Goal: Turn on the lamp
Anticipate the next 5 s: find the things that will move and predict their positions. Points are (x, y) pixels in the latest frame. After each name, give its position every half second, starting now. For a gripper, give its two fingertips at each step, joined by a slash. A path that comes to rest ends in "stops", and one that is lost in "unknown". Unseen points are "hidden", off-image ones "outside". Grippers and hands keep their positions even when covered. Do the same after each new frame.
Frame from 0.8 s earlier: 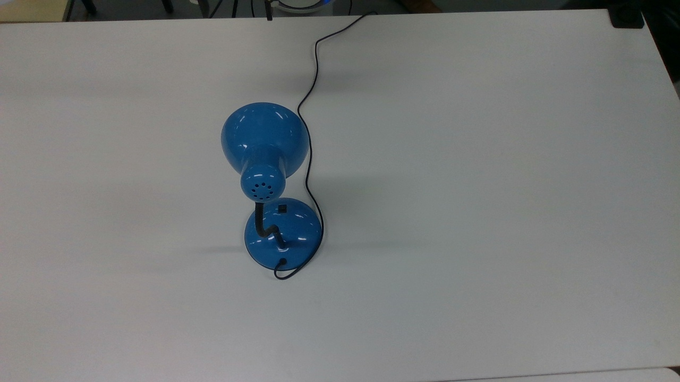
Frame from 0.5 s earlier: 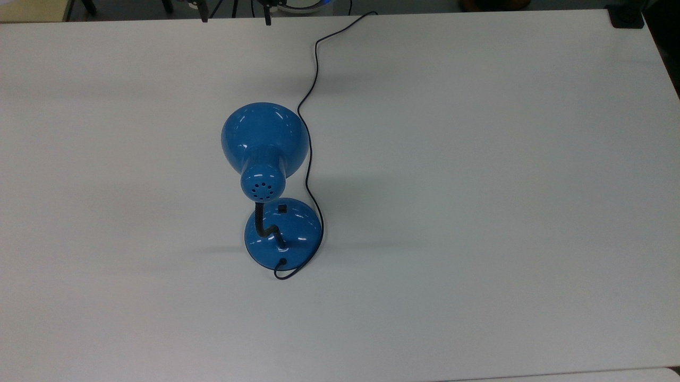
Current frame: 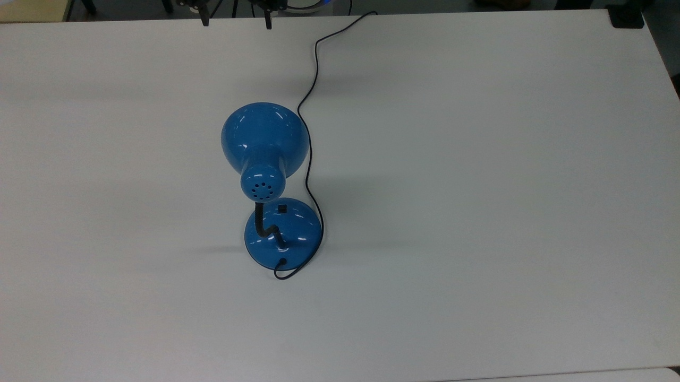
blue desk lamp: (271, 183) (271, 183) (271, 183) (273, 184) (282, 190) (286, 186) stops
black robot gripper: (206, 25)/(269, 29) (220, 40)/(265, 41) (238, 65)/(264, 65) (268, 134)/(273, 134) (284, 186)/(290, 186) (280, 175)/(285, 175) (265, 123)/(270, 123) (279, 142)/(284, 142) (282, 183)/(287, 183) (289, 204)/(293, 204) (294, 208)/(298, 208)

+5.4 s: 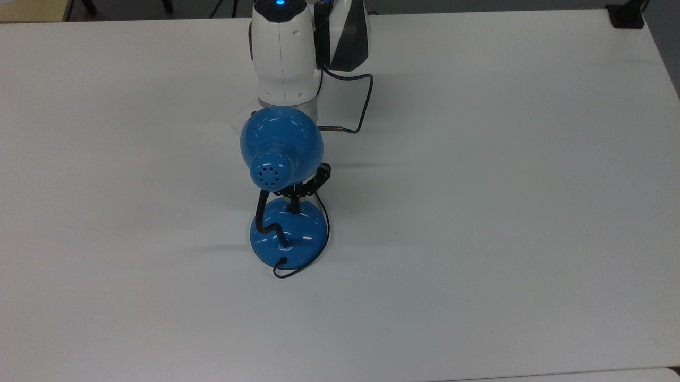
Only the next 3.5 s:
black robot gripper: (294, 212)/(299, 212) (294, 213)/(298, 213) (292, 214)/(296, 214) (292, 215)/(296, 215) (292, 219)/(296, 219) (288, 217)/(293, 217) (280, 170)/(285, 170) (274, 123)/(279, 123)

